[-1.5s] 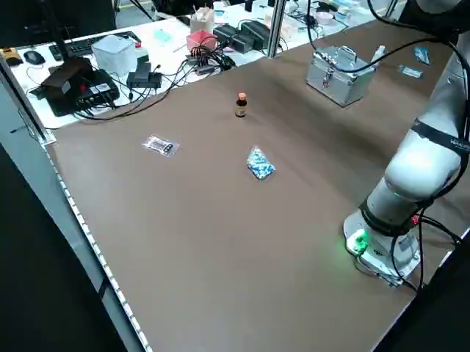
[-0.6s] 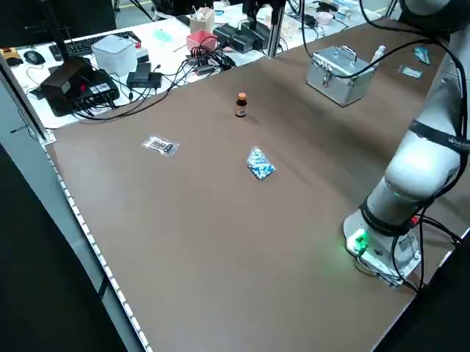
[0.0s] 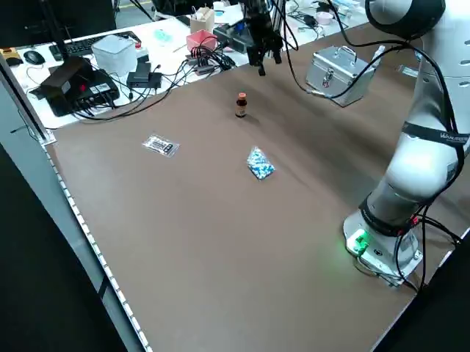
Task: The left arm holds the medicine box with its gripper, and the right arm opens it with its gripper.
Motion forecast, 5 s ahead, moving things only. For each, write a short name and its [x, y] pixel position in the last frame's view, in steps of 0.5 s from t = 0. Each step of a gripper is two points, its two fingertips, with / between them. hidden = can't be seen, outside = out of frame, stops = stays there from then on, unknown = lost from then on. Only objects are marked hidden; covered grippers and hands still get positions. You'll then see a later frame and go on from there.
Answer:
black robot gripper: [262, 75]/[279, 63] [277, 82]/[288, 72] [293, 89]/[297, 80] [308, 90]/[303, 82] [322, 87]/[307, 80] [329, 85]/[311, 79] [333, 84]/[315, 79] [333, 83]/[319, 79] [332, 83]/[322, 80] stops

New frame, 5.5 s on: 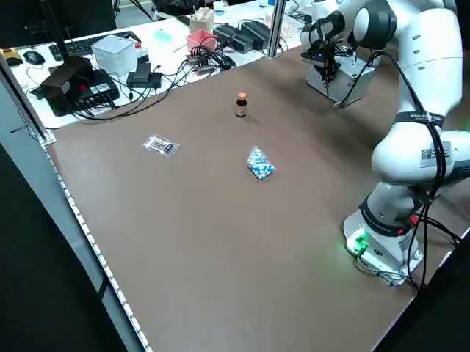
silver metal medicine box: [340, 76] [341, 75] [342, 73] [342, 71] [345, 67] [347, 65] stops

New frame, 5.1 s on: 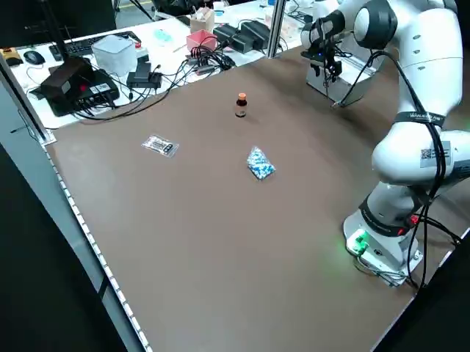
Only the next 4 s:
black robot gripper: [333, 81]/[317, 76] [316, 71]/[304, 65] [299, 61]/[291, 54] [281, 52]/[278, 43] [261, 43]/[267, 34] [249, 29]/[264, 21] [247, 21]/[266, 14] [248, 18]/[268, 11] [249, 14]/[270, 7]

